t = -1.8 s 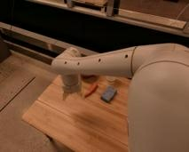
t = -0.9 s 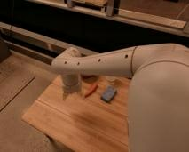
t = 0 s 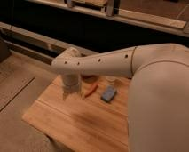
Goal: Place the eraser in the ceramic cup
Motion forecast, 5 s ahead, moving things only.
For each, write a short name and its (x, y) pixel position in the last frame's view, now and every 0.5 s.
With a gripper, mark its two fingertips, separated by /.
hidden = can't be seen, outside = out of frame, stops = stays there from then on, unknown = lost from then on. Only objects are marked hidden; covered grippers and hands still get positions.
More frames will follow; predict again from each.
robot's right gripper: (66, 100)/(84, 98) (66, 100)/(84, 98) (68, 87)/(85, 89) (71, 79)/(88, 84) (76, 75)/(92, 78) (77, 74)/(93, 77) (76, 63)/(91, 69) (68, 64)/(83, 70) (65, 71)/(80, 74) (61, 75)/(76, 77) (65, 79)/(79, 82)

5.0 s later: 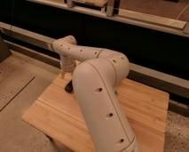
black eraser: (72, 85) (72, 85) (72, 85) (72, 83) (69, 73) (80, 69) (94, 67) (109, 64) (114, 62) (116, 60) (120, 56)
robot's right gripper: (65, 79)/(79, 82) (64, 82)/(78, 85) (71, 84)/(81, 87) (74, 83)/(76, 83) (72, 71)/(73, 71) (81, 62)/(82, 62) (98, 62)/(99, 63) (113, 64)/(114, 64) (116, 64)/(118, 65) (117, 63)/(118, 64) (128, 54)/(129, 55)

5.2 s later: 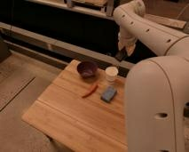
black eraser: (122, 54) (115, 62) (116, 62) (117, 61) (115, 64) (114, 64) (114, 64) (113, 65) (112, 67) (113, 66) (114, 65)
robot's right gripper: (127, 54)/(128, 55) (120, 61)/(121, 62) (121, 60)/(122, 60) (121, 60)/(122, 60) (119, 62)/(120, 63) (119, 62)/(120, 63) (118, 64)/(119, 64) (117, 64)/(118, 64) (116, 66)/(118, 66) (118, 65)/(119, 66) (119, 64)/(120, 65)

